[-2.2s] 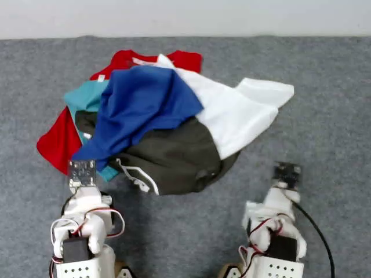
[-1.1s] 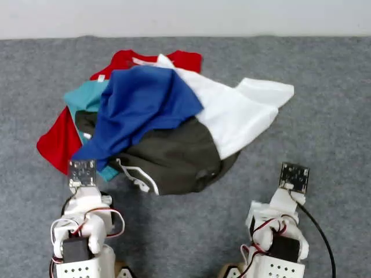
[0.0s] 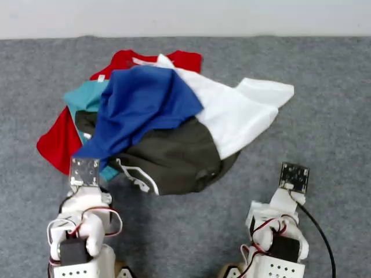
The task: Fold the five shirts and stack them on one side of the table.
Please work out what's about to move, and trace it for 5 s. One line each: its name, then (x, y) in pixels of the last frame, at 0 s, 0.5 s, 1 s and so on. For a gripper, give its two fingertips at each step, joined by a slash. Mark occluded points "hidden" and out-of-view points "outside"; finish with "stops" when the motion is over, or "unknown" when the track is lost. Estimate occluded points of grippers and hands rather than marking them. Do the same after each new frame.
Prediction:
blue shirt: (138, 110) (138, 110) (138, 110) (138, 110) (138, 110) (138, 110) (138, 110) (132, 105) (115, 105) (95, 110) (90, 113)
white shirt: (223, 105) (223, 105) (223, 105) (223, 105) (223, 105) (223, 105) (222, 105) (203, 110) (130, 125) (50, 143) (49, 154)
dark olive shirt: (162, 151) (162, 151) (162, 151) (162, 151) (162, 151) (162, 151) (163, 150) (151, 136) (93, 149) (24, 180) (23, 191)
left gripper: (93, 187)/(100, 188) (82, 162)/(89, 163) (78, 125)/(93, 127) (97, 129)/(117, 139) (115, 134)/(141, 150) (132, 141)/(151, 153) (138, 135)/(146, 140) (121, 104)/(128, 107) outside outside outside

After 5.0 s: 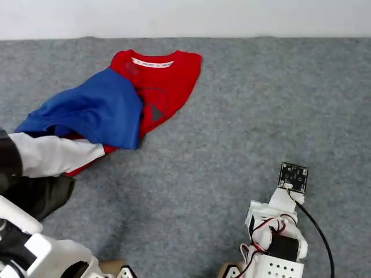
blue shirt: (90, 113) (90, 113) (90, 113) (89, 114) (70, 100) (29, 124) (10, 142) (15, 142) (16, 145) stops
dark olive shirt: (23, 191) (24, 200) stops
left gripper: outside (32, 96)/(64, 96) (75, 104)/(108, 109) (115, 112)/(129, 117) (72, 86)/(80, 88) outside outside outside (72, 82)/(103, 89) (117, 106)/(145, 119) (138, 108)/(154, 117)

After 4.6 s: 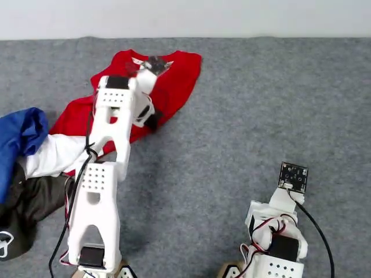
red t-shirt: (123, 107) (126, 104) (169, 98) (233, 120) (191, 186) (187, 183) (186, 183) (174, 180) (163, 181) stops
left gripper: (128, 112)/(155, 127) (140, 107)/(153, 114) (177, 63)/(184, 67) (225, 65)/(231, 70) (184, 167)/(190, 172) (147, 185)/(155, 190) (147, 184)/(154, 188) (136, 163)/(143, 166) (110, 164)/(117, 166) (123, 171)/(131, 175) (117, 175)/(125, 178)
right gripper: (269, 203)/(276, 204) (269, 203)/(276, 204) (269, 203)/(276, 204) (269, 203)/(276, 204) (269, 203)/(276, 204) (269, 203)/(276, 204) (269, 203)/(276, 204) (265, 183)/(272, 184) (243, 173)/(252, 173) (224, 195)/(235, 188) (201, 213)/(214, 201)

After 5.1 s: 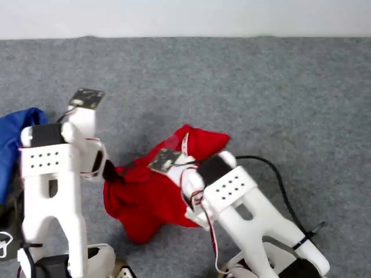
red t-shirt: (164, 184) (162, 184) (158, 182) (154, 178) (154, 171) (154, 169) (155, 169) (155, 169) (155, 169) (155, 168) (166, 165)
left gripper: (112, 175)/(119, 177) (101, 183)/(114, 188) (65, 168)/(79, 168) (56, 161)/(70, 161) (56, 160)/(70, 160) (56, 160)/(70, 160) (56, 160)/(70, 160) (56, 160)/(70, 160) (56, 161)/(70, 161) (57, 164)/(71, 164) (67, 165)/(82, 167)
right gripper: (196, 215)/(209, 203) (180, 219)/(185, 214) (191, 190)/(196, 186) (192, 143)/(197, 139) (186, 120)/(192, 116) (185, 120)/(194, 114) (186, 137)/(202, 127) (185, 145)/(201, 134) (188, 147)/(196, 142) (189, 140)/(195, 136) (205, 136)/(211, 132)

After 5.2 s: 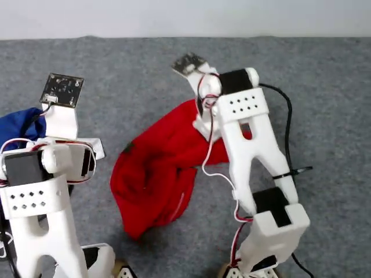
red t-shirt: (172, 163) (176, 169) (177, 171) (177, 170) (179, 169) (179, 169) (180, 168) (184, 167) (194, 166) (204, 168) (207, 164)
left gripper: (72, 166)/(87, 168) (75, 169)/(90, 171) (75, 169)/(90, 172) (75, 169)/(90, 172) (75, 169)/(90, 172) (75, 169)/(90, 172) (82, 169)/(98, 173) (103, 169)/(121, 175) (136, 173)/(155, 182) (142, 203)/(159, 213) (145, 209)/(153, 214)
right gripper: (213, 134)/(220, 131) (222, 162)/(232, 156) (215, 169)/(228, 162) (216, 162)/(229, 156) (225, 157)/(237, 152) (221, 166)/(230, 162) (224, 154)/(230, 152) (240, 136)/(246, 135) (275, 123)/(281, 124) (291, 124)/(297, 126) (295, 123)/(302, 125)

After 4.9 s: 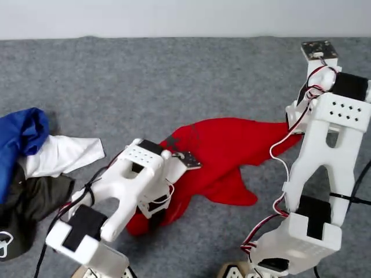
red t-shirt: (205, 168) (214, 148) (203, 123) (191, 146) (188, 154) (188, 154) (188, 154) (191, 147) (193, 139) (200, 131) (222, 125)
left gripper: (146, 220)/(155, 226) (140, 164)/(147, 169) (103, 124)/(109, 127) (102, 150)/(111, 154) (112, 162)/(132, 170) (161, 181)/(180, 195) (168, 196)/(181, 206) (153, 167)/(162, 174) (131, 127)/(139, 132) (109, 93)/(116, 96) (87, 81)/(94, 86)
right gripper: (292, 126)/(299, 128) (307, 110)/(314, 112) (330, 67)/(336, 69) (282, 78)/(289, 79) (256, 90)/(263, 90) (254, 91)/(261, 90) (254, 91)/(261, 90) (269, 82)/(275, 81) (286, 70)/(293, 70) (307, 60)/(315, 59) (344, 53)/(350, 52)

